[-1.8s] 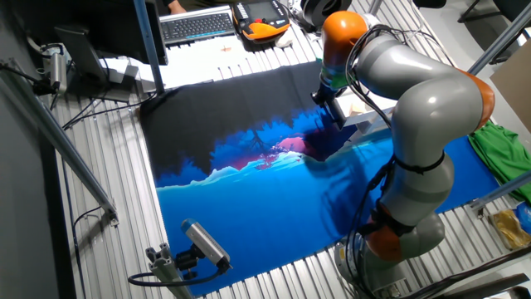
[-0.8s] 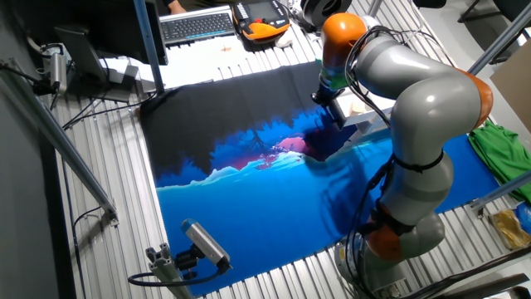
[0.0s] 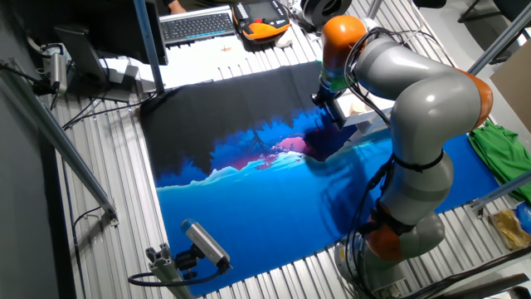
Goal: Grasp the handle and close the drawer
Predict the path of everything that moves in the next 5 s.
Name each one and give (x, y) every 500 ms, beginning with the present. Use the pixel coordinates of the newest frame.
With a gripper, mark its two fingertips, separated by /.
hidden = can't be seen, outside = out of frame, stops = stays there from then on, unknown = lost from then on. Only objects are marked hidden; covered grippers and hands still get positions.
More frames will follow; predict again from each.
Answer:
gripper: (319, 105)/(326, 103) (320, 106)/(325, 104) (321, 106)/(323, 105) (322, 105)/(323, 105) (322, 105)/(324, 105) (323, 105)/(325, 105) (325, 105)/(327, 105) (327, 105)/(328, 104) (329, 104)/(331, 103) stops

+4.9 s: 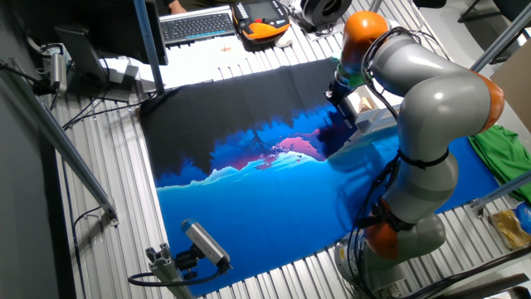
white plastic drawer: (370, 104) (370, 104) (371, 103) (373, 102) (374, 102) (377, 101) (379, 100) (380, 100) stops
gripper: (332, 103)/(333, 102) (333, 103)/(334, 102) (334, 102)/(336, 102) (337, 101)/(339, 101) (339, 101)/(340, 101) (341, 102)/(342, 101) (344, 101)/(345, 101) (346, 100)/(347, 100) stops

